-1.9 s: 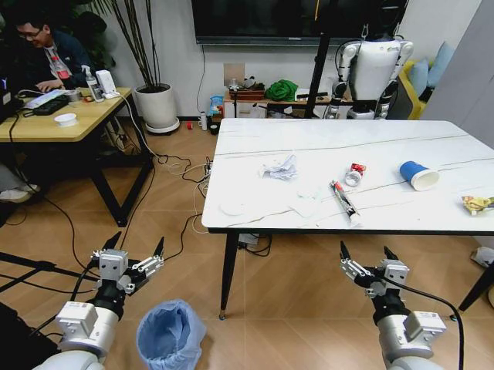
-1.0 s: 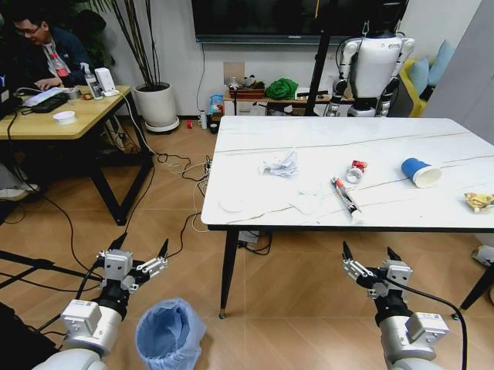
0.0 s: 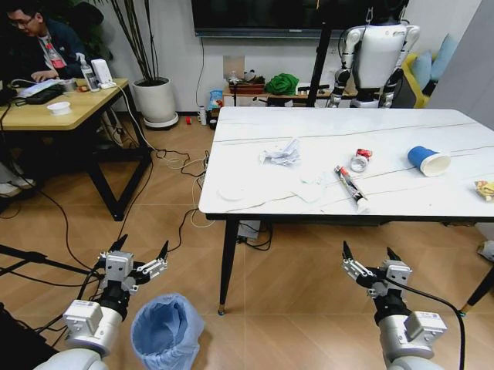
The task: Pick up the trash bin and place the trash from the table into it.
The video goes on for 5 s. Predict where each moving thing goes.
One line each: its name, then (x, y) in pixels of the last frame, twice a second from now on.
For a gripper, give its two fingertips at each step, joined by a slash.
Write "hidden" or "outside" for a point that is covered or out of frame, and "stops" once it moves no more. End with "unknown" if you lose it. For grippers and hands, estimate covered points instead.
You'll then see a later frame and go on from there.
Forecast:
trash bin with blue liner: (167, 333) (166, 331) (164, 330) (163, 329) (161, 327) (160, 326) (159, 324) (159, 323) (157, 321) (156, 319) (154, 317)
white plastic cup lid: (232, 193) (231, 186) (231, 180) (231, 175) (231, 168) (231, 161) (231, 155) (231, 147) (231, 140) (231, 131) (231, 122)
pale blue face mask: (310, 190) (312, 183) (313, 178) (315, 172) (316, 165) (318, 158) (320, 152) (322, 145) (324, 137) (326, 129) (328, 121)

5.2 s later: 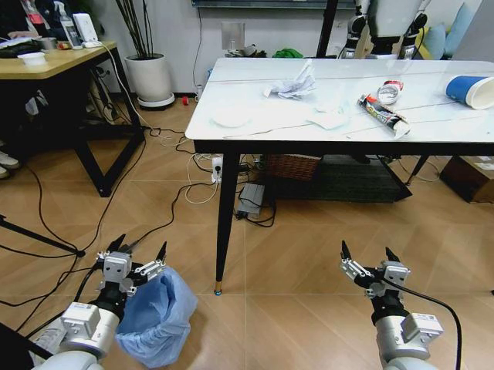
trash bin with blue liner: (154, 316) (152, 315) (151, 314) (151, 314) (151, 314) (151, 314) (151, 318) (151, 314) (159, 307) (166, 299) (169, 293)
robot's left gripper: (127, 238)/(164, 244) (102, 248)/(140, 252) (81, 285)/(116, 285) (92, 292)/(124, 292) (104, 295)/(133, 296) (107, 297)/(131, 297) (117, 302)/(125, 303) (121, 304)/(121, 304) (128, 297)/(128, 297) (129, 289)/(129, 289) (130, 280)/(130, 280)
robot's right gripper: (383, 247)/(346, 243) (380, 248)/(343, 243) (372, 248)/(338, 243) (363, 250)/(331, 246) (360, 252)/(328, 248) (361, 253)/(329, 249) (365, 252)/(332, 249) (367, 252)/(333, 248) (378, 246)/(342, 242) (393, 240)/(355, 232) (401, 232)/(361, 223)

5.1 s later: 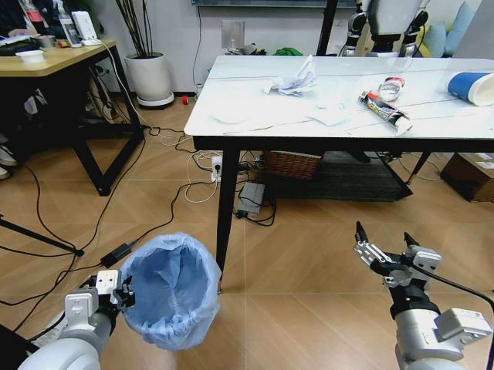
trash bin with blue liner: (170, 291) (174, 294) (186, 302) (200, 310) (214, 316) (218, 321) (220, 325) stops
white plastic cup lid: (231, 114) (230, 121) (230, 131) (230, 140) (230, 148) (230, 155) (230, 162) (230, 169) (231, 176) (231, 182) (231, 188)
pale blue face mask: (330, 113) (328, 119) (326, 128) (323, 137) (321, 145) (319, 152) (317, 160) (316, 166) (314, 173) (312, 179) (311, 185)
robot's left gripper: (130, 278)/(130, 278) (133, 282)/(133, 282) (143, 287)/(143, 287) (161, 294)/(161, 294) (174, 299)/(174, 299) (178, 308)/(178, 308) (177, 307)/(177, 307) (177, 306)/(178, 306) (180, 310)/(180, 310) stops

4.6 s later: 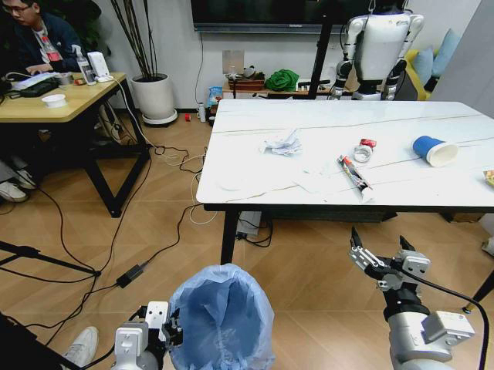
white plastic cup lid: (231, 183) (231, 189) (231, 193) (231, 196) (232, 199) stops
pale blue face mask: (312, 180) (310, 186) (310, 190) (309, 193) (308, 196) stops
robot's right gripper: (397, 236)/(356, 229) (396, 235)/(356, 229) (396, 234)/(355, 228) (397, 233)/(356, 227) (387, 219)/(349, 216) (350, 184)/(319, 187) (276, 181)/(248, 185) (245, 192)/(217, 191) (256, 189)/(229, 189) (254, 194)/(232, 193) (249, 195)/(241, 194)

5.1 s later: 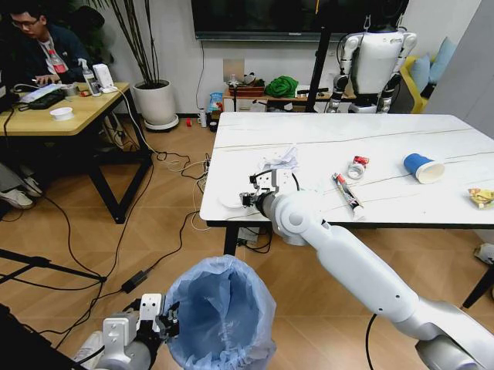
white plastic cup lid: (232, 200) (235, 197) (225, 193) (220, 271) (225, 309) (226, 317) (226, 318) (225, 316) (224, 314) stops
pale blue face mask: (308, 197) (308, 197) (308, 197) (308, 197) (308, 197) (308, 197) (308, 197) (308, 197) (308, 197) (307, 197) (298, 189)
robot's right gripper: (247, 195)/(242, 195) (244, 191)/(244, 191) (230, 195)/(230, 195) (231, 261)/(231, 261) (242, 277)/(234, 281) (290, 207)/(265, 212) (345, 185)/(317, 178) (330, 187)/(303, 181) (322, 192)/(304, 188) (315, 191)/(312, 191) (306, 176)/(306, 176)

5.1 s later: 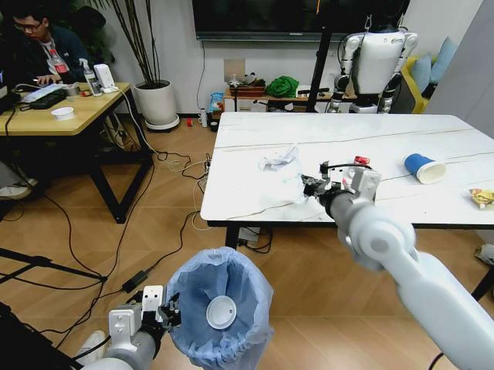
pale blue face mask: (296, 187) (254, 235) (215, 276) (215, 280) (215, 284) (219, 289) (227, 298) (226, 318) stops
robot's right gripper: (303, 177)/(303, 177) (265, 225)/(265, 225) (224, 262)/(224, 262) (231, 271)/(220, 277) (243, 265)/(216, 281) (253, 264)/(223, 281) (265, 272)/(236, 289) (273, 256)/(242, 271) (305, 169)/(276, 168) (308, 157)/(283, 150) (308, 152)/(285, 144)

